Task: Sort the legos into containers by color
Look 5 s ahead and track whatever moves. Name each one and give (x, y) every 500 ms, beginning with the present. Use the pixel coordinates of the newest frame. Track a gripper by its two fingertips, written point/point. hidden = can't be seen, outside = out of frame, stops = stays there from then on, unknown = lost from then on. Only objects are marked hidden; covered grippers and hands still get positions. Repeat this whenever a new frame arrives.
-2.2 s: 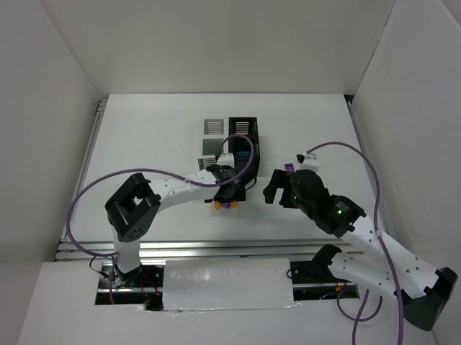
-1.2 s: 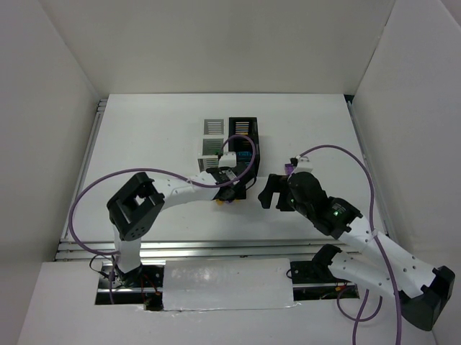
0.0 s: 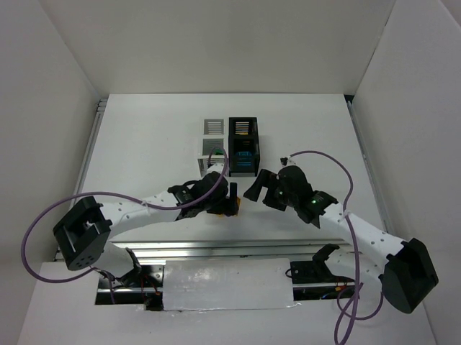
yellow lego brick: (238, 206) (239, 210) (238, 211) (238, 212) (236, 212) (237, 209) (242, 208) (245, 209) (244, 208) (245, 205) (248, 205)
yellow lego brick: (220, 207) hidden hidden hidden hidden (218, 202) hidden (225, 203) (223, 208) (218, 205) (211, 197)
rounded purple lego: hidden hidden (229, 205) (228, 205) (226, 205) hidden (233, 204) (235, 206) (233, 208) (229, 203) (222, 195)
robot's left gripper: (216, 205)/(237, 207) (219, 206)/(239, 211) (219, 206)/(239, 212) (218, 206)/(238, 212) (216, 203)/(237, 211) (215, 198)/(236, 206) (212, 190)/(231, 195) (231, 205)/(236, 216) (231, 208)/(233, 214) (229, 205)/(231, 211) (218, 193)/(222, 199)
robot's right gripper: (245, 193)/(264, 201) (234, 196)/(250, 203) (232, 199)/(238, 203) (231, 200)/(237, 203) (230, 199)/(236, 201) (233, 196)/(238, 198) (241, 195)/(246, 195) (240, 199)/(242, 195) (237, 204)/(240, 192) (240, 206)/(240, 200) (243, 207)/(244, 200)

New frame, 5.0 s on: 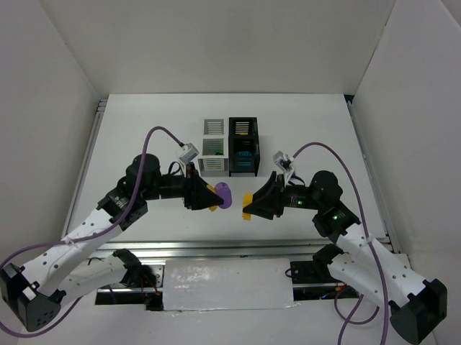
yellow lego brick: (248, 206) (251, 189) hidden hidden hidden hidden hidden (245, 114) (269, 99) (257, 106) (244, 123)
yellow lego brick: (212, 198) (201, 187) hidden hidden hidden hidden hidden hidden (147, 120) (152, 130) (172, 134)
rounded purple lego: (223, 196) (195, 181) (165, 179) (147, 178) (148, 178) (146, 178) (144, 175) (139, 151) (148, 114) (155, 124) (176, 129)
robot's left gripper: (220, 194)/(223, 200) (170, 171)/(181, 172) (139, 181)/(151, 179) (140, 181)/(152, 178) (140, 181)/(152, 179) (140, 181)/(152, 179) (137, 179)/(149, 177) (128, 153)/(140, 148) (141, 119)/(151, 115) (148, 129)/(159, 124) (170, 132)/(179, 130)
robot's right gripper: (243, 207)/(244, 201) (250, 156)/(257, 155) (230, 124)/(240, 124) (211, 124)/(220, 122) (209, 121)/(218, 119) (208, 120)/(217, 119) (208, 118)/(218, 116) (244, 109)/(253, 108) (269, 90)/(278, 91) (253, 105)/(261, 104) (239, 121)/(247, 120)

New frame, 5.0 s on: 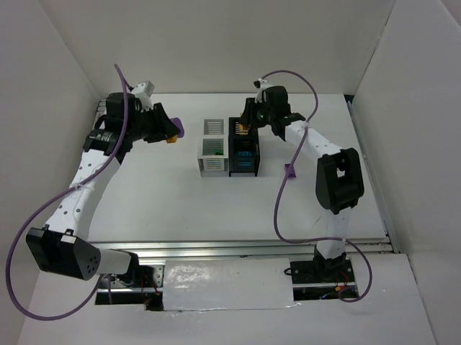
yellow lego brick: (244, 123) (243, 132) (243, 132) hidden hidden hidden (243, 132) stops
yellow lego brick: (171, 134) (175, 136) (196, 146) (196, 147) (200, 147) (201, 146) (193, 141) (184, 135) (186, 133) (193, 125) (235, 119)
rounded purple lego: (176, 129) (181, 130) (205, 142) (207, 144) (212, 145) (219, 140) (229, 109) (217, 117) (217, 122) (213, 132) (213, 132)
robot's left gripper: (169, 131)/(179, 130) (175, 133)/(184, 132) (202, 144)/(205, 145) (205, 145)/(207, 148) (205, 146)/(206, 149) (209, 147)/(211, 149) (200, 138)/(204, 140) (188, 132)/(194, 133) (190, 133)/(196, 134) (195, 122)/(202, 123) (234, 113)/(243, 114)
robot's right gripper: (239, 120)/(247, 119) (231, 117)/(250, 115) (217, 121)/(216, 117) (209, 140)/(208, 138) (210, 141)/(210, 140) (225, 138)/(222, 137) (231, 104)/(234, 103) (215, 113)/(223, 113) (209, 116)/(227, 115) (235, 120)/(257, 126) (293, 118)/(315, 132)

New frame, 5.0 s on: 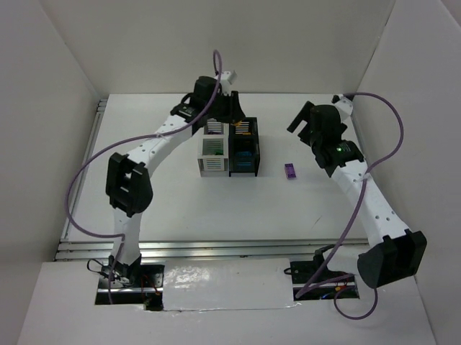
yellow lego brick: (236, 119) (243, 126) (242, 130) stops
rectangular purple lego brick: (290, 170) (290, 170) (290, 170) (290, 170) (290, 170) (290, 171) (290, 172) (275, 123) (221, 111) (211, 117) (210, 130)
robot's left gripper: (236, 115)/(245, 116) (245, 114)/(255, 115) (240, 116)/(254, 118) (221, 96)/(245, 96) (178, 119)/(205, 118) (171, 127)/(199, 129) (170, 129)/(197, 131) (154, 132)/(181, 127) (144, 137)/(171, 130) (139, 141)/(166, 134) (139, 141)/(166, 134)
robot's right gripper: (295, 122)/(317, 137) (292, 150)/(315, 162) (290, 152)/(313, 164) (280, 159)/(302, 167) (285, 163)/(305, 169) (284, 170)/(295, 174) (287, 173)/(295, 175) (272, 119)/(280, 123) (216, 109)/(224, 109) (208, 119)/(217, 119) (205, 115)/(227, 114)

